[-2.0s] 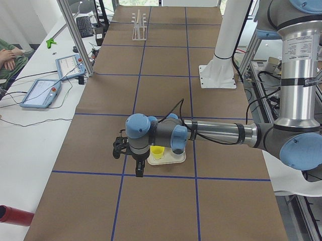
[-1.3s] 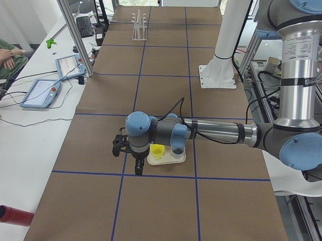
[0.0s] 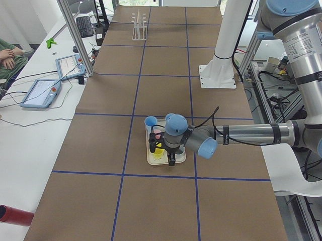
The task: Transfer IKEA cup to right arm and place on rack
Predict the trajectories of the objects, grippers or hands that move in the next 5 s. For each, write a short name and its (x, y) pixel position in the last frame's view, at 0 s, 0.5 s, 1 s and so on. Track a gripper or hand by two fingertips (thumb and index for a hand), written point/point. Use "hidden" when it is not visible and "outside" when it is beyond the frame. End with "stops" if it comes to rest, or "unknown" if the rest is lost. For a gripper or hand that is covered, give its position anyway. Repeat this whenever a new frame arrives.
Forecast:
grey cup: (178, 150) (178, 150) (178, 150) (178, 150) (178, 150) (177, 149) (176, 147) (176, 145) (166, 136) (145, 120) (124, 103)
robot's left gripper: (169, 162)/(168, 146) (174, 160)/(173, 144) (178, 160)/(177, 146) (178, 160)/(177, 149) (176, 158)/(176, 153) (177, 154)/(177, 153) (182, 151)/(182, 151) (182, 152)/(182, 152) (164, 141)/(164, 140) (133, 126)/(133, 126) (126, 107)/(126, 107)
robot's right gripper: (155, 1)/outside (153, 2)/outside (153, 3)/(152, 0) (153, 3)/(152, 0) (153, 3)/(152, 1) (153, 3)/(152, 0) (152, 3)/outside (151, 2)/outside (146, 3)/(145, 0) (142, 8)/(142, 6) (137, 19)/(137, 17)

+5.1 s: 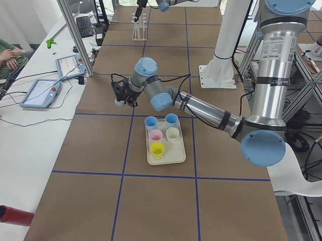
grey cup: (120, 100) (123, 74) (130, 54) (139, 39) (143, 35) (143, 34) (142, 33) (141, 32) (142, 32) (144, 32) (145, 31)
robot's left gripper: (126, 104)/(126, 103) (129, 79)/(129, 79) (136, 59)/(136, 59) (144, 45)/(144, 44) (149, 37)/(149, 37) (148, 39)/(148, 38) (146, 38)/(146, 38) (146, 37)/(145, 37) (146, 37)/(146, 37) (148, 37)/(148, 37) (149, 36)/(149, 36)
robot's right gripper: (136, 21)/(137, 20) (132, 30)/(136, 33) (134, 23)/(139, 30) (137, 18)/(141, 28) (140, 21)/(144, 30) (142, 23)/(146, 33) (143, 25)/(147, 35) stops

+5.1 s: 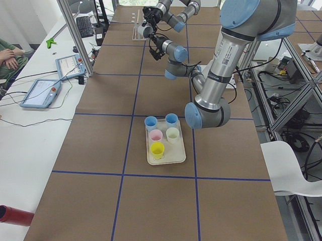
grey cup: (145, 31) (144, 31) (142, 30) (141, 30) (133, 23) (126, 17) (120, 11) (119, 4) (125, 4) (127, 5) (128, 6)
robot's left gripper: (149, 36)/(149, 36) (150, 36)/(150, 36) (151, 39)/(148, 34) (154, 41)/(148, 31) (154, 43)/(149, 32) (151, 47)/(149, 34) (150, 50)/(150, 36) (150, 57)/(150, 44) (151, 61)/(150, 49) stops
robot's right gripper: (143, 27)/(147, 37) (143, 29)/(147, 37) (142, 29)/(145, 37) (139, 27)/(142, 34) (132, 25)/(134, 32) (123, 21)/(125, 24) (119, 13)/(120, 14) (118, 8)/(120, 5) (124, 5)/(126, 1) (127, 7)/(129, 3) (128, 8)/(129, 4)

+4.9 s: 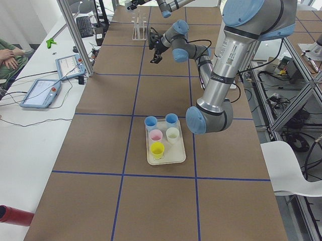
grey cup: (128, 6) (129, 7) (130, 8) (131, 9) (132, 11) (132, 14) stops
robot's left gripper: (151, 62)/(150, 50) (151, 62)/(150, 50) (151, 63)/(150, 50) (151, 63)/(150, 50) (151, 63)/(150, 51) (151, 62)/(150, 50) (151, 62)/(150, 50) (151, 62)/(150, 50) (150, 64)/(149, 52) (148, 85)/(147, 72) (157, 115)/(158, 102)
robot's right gripper: (128, 8)/(129, 4) (128, 10)/(129, 5) (129, 11)/(130, 7) (130, 12)/(131, 8) (130, 13)/(131, 8) (131, 13)/(132, 8) (131, 13)/(133, 7) (130, 11)/(131, 6) (127, 4)/outside outside (131, 2)/(134, 1)

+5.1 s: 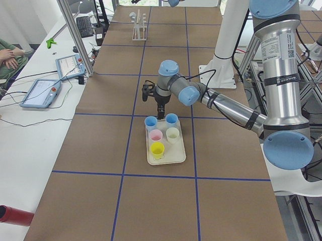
yellow cup: (157, 150) (157, 150) (157, 150) (157, 150) (157, 150) (157, 150) (157, 150) (157, 150) (157, 150) (154, 148) (141, 138)
robot's left gripper: (159, 118)/(159, 106) (162, 130)/(161, 117) (156, 153)/(157, 138) (151, 163)/(153, 148) (149, 165)/(150, 150) (151, 166)/(152, 151) (154, 164)/(156, 149) (157, 164)/(159, 150) (158, 158)/(158, 156) (158, 154)/(158, 154) (153, 152)/(153, 151)
robot's right gripper: (132, 3)/(135, 3) (134, 9)/(138, 11) (136, 14)/(139, 17) (137, 17)/(140, 19) stops

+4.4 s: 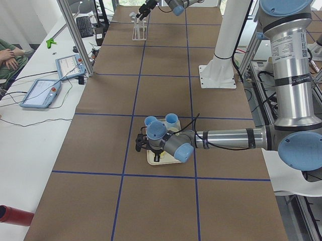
yellow cup: (157, 150) (145, 141) (132, 132) (122, 110) (120, 86) (126, 66) (133, 53) (140, 46) (143, 44) (144, 43) (146, 43)
hand on the left: (13, 52)/(15, 56) (13, 52)/(15, 56) (14, 52)/(15, 56) (15, 58)/(15, 63) (16, 62)/(14, 68) (15, 62)/(13, 67) stops
hand on the right: (7, 61)/(8, 68) (7, 61)/(8, 68) (7, 61)/(8, 69) (9, 57)/(9, 62) (11, 53)/(8, 56) stops
robot's left gripper: (158, 155)/(158, 155) (155, 154)/(155, 153) (138, 142)/(138, 141) (119, 115)/(119, 114) (125, 90)/(124, 90) (129, 70)/(129, 70) (136, 56)/(136, 56) (145, 49)/(145, 49) (148, 48)/(147, 48) stops
robot's right gripper: (137, 18)/(140, 20) (137, 18)/(140, 21) (138, 19)/(141, 22) (139, 21)/(142, 24) (139, 22)/(142, 27) (141, 27)/(145, 34) (142, 30)/(147, 38) (142, 31)/(147, 41) (143, 32)/(149, 42) stops

